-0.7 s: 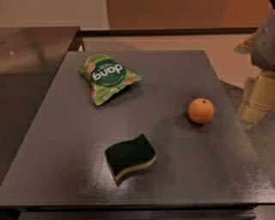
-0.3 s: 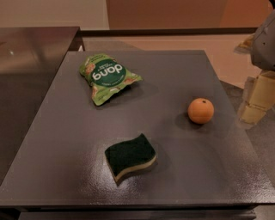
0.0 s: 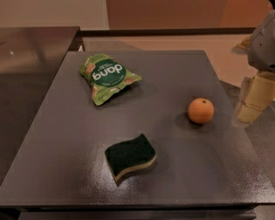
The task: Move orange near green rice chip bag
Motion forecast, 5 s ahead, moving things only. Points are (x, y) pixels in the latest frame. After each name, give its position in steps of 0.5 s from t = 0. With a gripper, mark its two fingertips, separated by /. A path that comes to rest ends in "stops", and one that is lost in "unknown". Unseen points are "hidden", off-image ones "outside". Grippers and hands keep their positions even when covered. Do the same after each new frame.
orange: (201, 111) (201, 111) (201, 111) (201, 111) (201, 111) (201, 111) (194, 105) (183, 96) (172, 87) (161, 83) (153, 80)
robot gripper: (238, 124)/(233, 51) (223, 129)/(221, 60) (214, 134)/(213, 70) (208, 139)/(209, 80) (202, 136)/(204, 90) (199, 127)/(201, 98) (191, 117)/(193, 95) (179, 108)/(183, 86) (168, 99)/(172, 78) (157, 95)/(162, 74) (149, 91)/(153, 71)

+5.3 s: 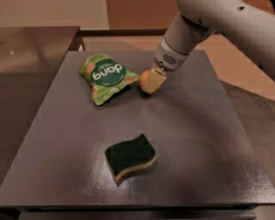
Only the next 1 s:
orange: (151, 81) (148, 83) (147, 86)
robot gripper: (147, 92)/(151, 72) (144, 96)/(150, 71) (141, 104)/(150, 65)

